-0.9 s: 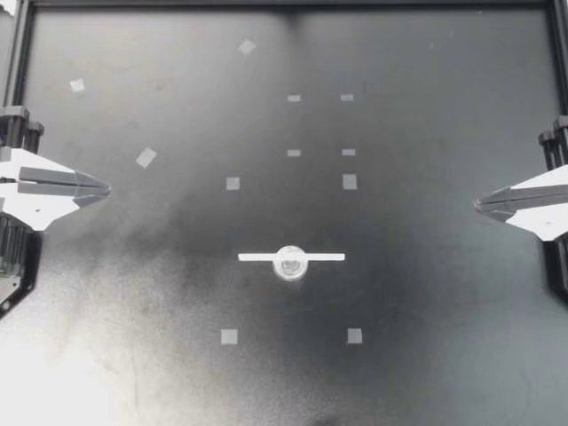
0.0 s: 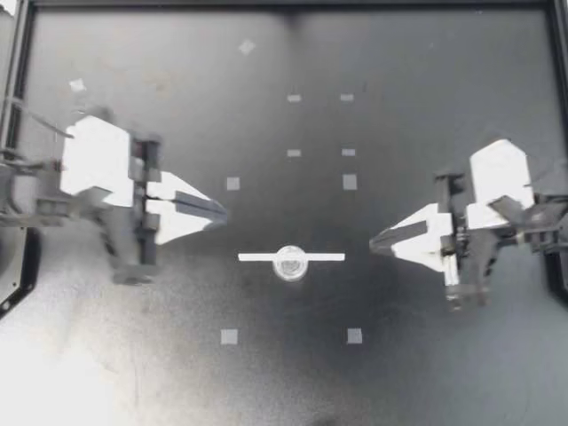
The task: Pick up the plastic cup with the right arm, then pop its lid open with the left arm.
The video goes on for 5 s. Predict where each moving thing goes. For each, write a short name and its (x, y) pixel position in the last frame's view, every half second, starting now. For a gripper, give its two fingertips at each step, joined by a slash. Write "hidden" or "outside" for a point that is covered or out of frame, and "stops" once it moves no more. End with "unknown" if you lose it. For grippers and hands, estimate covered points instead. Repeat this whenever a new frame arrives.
translucent plastic cup: (290, 264) (290, 264) (291, 264) (290, 265) (288, 266) (286, 267) (285, 268) (298, 263) (312, 238) (315, 239) (315, 243)
clear plastic lid: (290, 263) (290, 263) (291, 263) (290, 263) (286, 264) (281, 266) (278, 267) (293, 262) (311, 236) (315, 237) (314, 241)
robot's left gripper: (214, 212)/(214, 212) (259, 240)/(259, 240) (270, 264)/(270, 264) (271, 260)/(271, 260) (269, 257)/(269, 257) (269, 258)/(269, 258) (268, 259)/(268, 259) (256, 216)/(258, 252) (276, 229)/(278, 235) (287, 230)/(283, 236) (284, 231)/(279, 240)
robot's right gripper: (381, 242)/(381, 239) (341, 284)/(342, 235) (317, 291)/(321, 245) (305, 293)/(310, 247) (296, 294)/(301, 248) (291, 294)/(296, 249) (291, 283)/(292, 263) (303, 274)/(304, 256) (314, 246)/(315, 223) (318, 247)/(318, 225) (310, 255)/(309, 233)

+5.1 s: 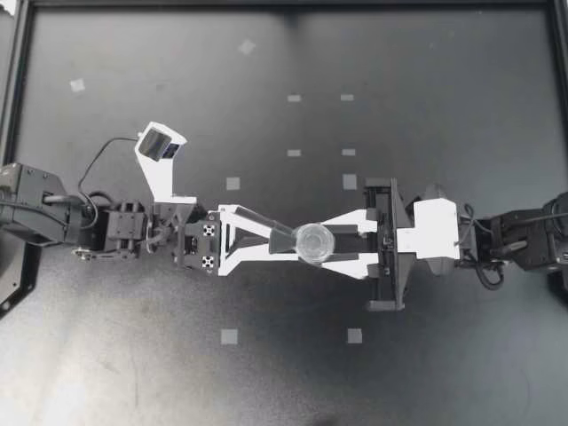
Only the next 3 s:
clear plastic lid: (314, 241) (271, 313) (236, 372) (233, 374) stops
robot's left gripper: (284, 231)/(279, 241) (279, 216)/(266, 237) (268, 205)/(263, 267) (280, 210)/(277, 274) stops

